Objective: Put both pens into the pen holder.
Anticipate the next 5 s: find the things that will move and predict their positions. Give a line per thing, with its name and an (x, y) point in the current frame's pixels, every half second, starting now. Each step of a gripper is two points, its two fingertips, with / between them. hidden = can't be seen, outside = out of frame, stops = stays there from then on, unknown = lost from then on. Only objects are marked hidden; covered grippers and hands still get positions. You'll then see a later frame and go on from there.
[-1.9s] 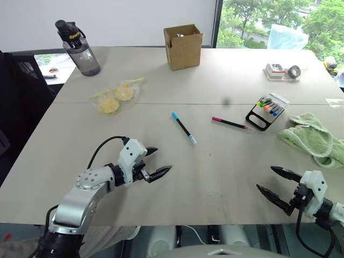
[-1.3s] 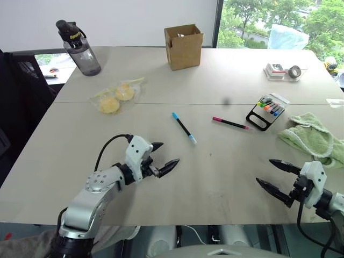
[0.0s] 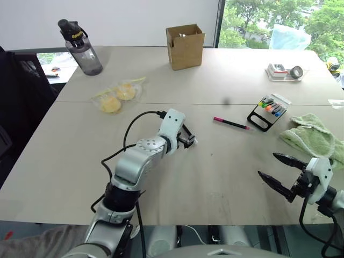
blue and black pen: (184, 128) (181, 129) (178, 131) hidden hidden (199, 139) (210, 145) (214, 147) (224, 150) (238, 151) (243, 145)
clear pen cap: (192, 140) (189, 141) (185, 142) hidden hidden (186, 156) (189, 175) (185, 190) stops
pink and black pen: (231, 123) (228, 123) (225, 123) stops
pen holder with markers: (269, 112) (264, 111) (260, 110) stops
left gripper: (183, 124)/(195, 136) (177, 126)/(190, 133) (172, 128)/(186, 130) (175, 129)/(179, 129) (179, 129)/(182, 130) (200, 138)/(202, 140) (212, 144)/(214, 147) (214, 145)/(218, 152) (198, 144)/(207, 160) (185, 169)/(187, 193) (188, 170)/(188, 195)
right gripper: (273, 153)/(257, 171) (271, 154)/(257, 172) (270, 155)/(257, 173) (268, 152)/(255, 170) (263, 144)/(250, 160) (241, 125)/(228, 136) (224, 124)/(216, 129) (216, 128)/(212, 131) (226, 132)/(223, 134) (245, 134)/(242, 135) (252, 129)/(250, 130)

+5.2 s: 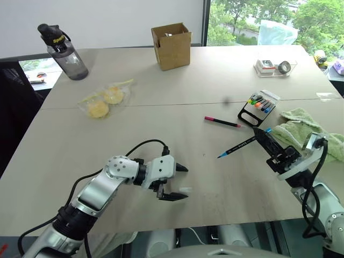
blue and black pen: (245, 143) (259, 144) (258, 126) (252, 103) (264, 105) (252, 112) (249, 117) (247, 118) stops
clear pen cap: (185, 190) (187, 187) (196, 161) (208, 132) (207, 138) (209, 140) (208, 142) (207, 143) (207, 143) (208, 141) (209, 140)
left gripper: (189, 170)/(189, 196) (191, 174)/(191, 191) (200, 158)/(202, 163) (213, 131)/(215, 135) (212, 137)/(214, 141) (213, 139)/(215, 144) (213, 140)/(215, 145) (213, 141)/(215, 146) (212, 141)/(214, 146) (213, 139)/(215, 144) (214, 138)/(216, 142)
right gripper: (255, 127)/(253, 128) (270, 128)/(268, 129) (272, 108)/(269, 109) (267, 81)/(263, 82) (279, 81)/(275, 83) (265, 87)/(261, 89) (263, 91)/(259, 93) (260, 92)/(256, 94) (256, 92)/(253, 94) (258, 91)/(254, 93) (260, 90)/(256, 92)

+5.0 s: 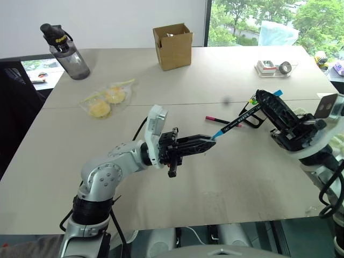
blue and black pen: (246, 116) (243, 118) (243, 115) (245, 116) (246, 120) (243, 119) (240, 118) (254, 100) (248, 106) (236, 119) (223, 135)
clear pen cap: (209, 140) (211, 140) (211, 137) (211, 138) (211, 142) (211, 140) (211, 138) (210, 122) (210, 130) (206, 143) (199, 159)
left gripper: (214, 138)/(216, 142) (215, 138)/(218, 142) (215, 136)/(218, 140) (215, 136)/(217, 140) (215, 139)/(218, 145) (215, 137)/(217, 142) (214, 135)/(216, 140) (214, 120)/(216, 124) (214, 127)/(216, 132) (215, 128)/(217, 135) (218, 124)/(219, 135)
right gripper: (260, 90)/(256, 92) (255, 93)/(252, 96) (255, 89)/(252, 91) (258, 91)/(255, 93) (259, 93)/(255, 95) (254, 95)/(251, 97) (249, 97)/(246, 98) (270, 72)/(266, 75) (261, 78)/(257, 81) (245, 92)/(241, 95) (229, 108)/(226, 111)

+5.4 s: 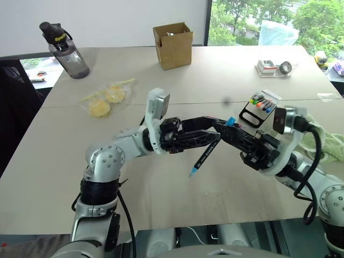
blue and black pen: (212, 147) (257, 120) (267, 108) (266, 111) (264, 107) (268, 102) (270, 103) (270, 103) (270, 103) (271, 104) (274, 106)
clear pen cap: (193, 173) (238, 139) hidden hidden hidden hidden hidden hidden hidden hidden hidden
pink and black pen: (224, 122) (224, 122) (225, 122) (224, 121) (224, 121) (225, 122) (228, 122) (228, 122) (228, 122) (230, 123) (232, 125)
pen holder with markers: (260, 109) (260, 109) (261, 109) (260, 109) (260, 109) (260, 109) (264, 110) (264, 110) (264, 110) (266, 111) (268, 112)
left gripper: (219, 120)/(221, 135) (199, 123)/(205, 140) (199, 121)/(208, 141) (199, 117)/(211, 135) (201, 117)/(213, 135) (199, 118)/(210, 136) (192, 114)/(200, 131) (201, 108)/(205, 123) (214, 109)/(218, 125) (217, 111)/(221, 124) (217, 121)/(219, 126)
right gripper: (216, 121)/(213, 124) (260, 101)/(257, 103) (246, 94)/(242, 101) (247, 98)/(245, 106) (249, 94)/(243, 104) (258, 89)/(242, 113) (252, 112)/(236, 132) (256, 141)/(239, 156) (260, 144)/(239, 156) (263, 148)/(240, 159) (265, 152)/(241, 162)

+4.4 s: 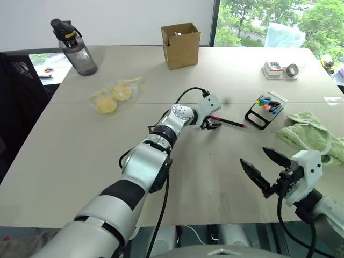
blue and black pen: (271, 104) (271, 105) (282, 108) (283, 109) (283, 109) (283, 109) hidden hidden hidden hidden hidden
pink and black pen: (230, 122) (232, 125) (232, 122) (232, 130) (236, 132) (241, 135) (255, 130) (271, 123) (285, 116) (284, 113) (283, 111)
pen holder with markers: (266, 111) (266, 112) (274, 113) (275, 112) (275, 112) (275, 112) (275, 112) (275, 112) (275, 112) (273, 111) (271, 110)
left gripper: (218, 109)/(222, 124) (217, 120)/(219, 125) (217, 123)/(219, 127) (216, 132)/(217, 136) (218, 137)/(220, 142) (221, 141)/(223, 145) (214, 135)/(216, 144) (204, 126)/(207, 141) (201, 120)/(204, 138) (203, 117)/(208, 135) (205, 114)/(212, 131)
right gripper: (262, 147)/(240, 159) (266, 153)/(241, 163) (265, 149)/(241, 160) (267, 144)/(244, 153) (259, 137)/(241, 139) (250, 126)/(242, 125) (252, 116)/(248, 118) (258, 107)/(253, 111) (264, 100)/(260, 106) (266, 98)/(262, 103) (268, 96)/(264, 101)

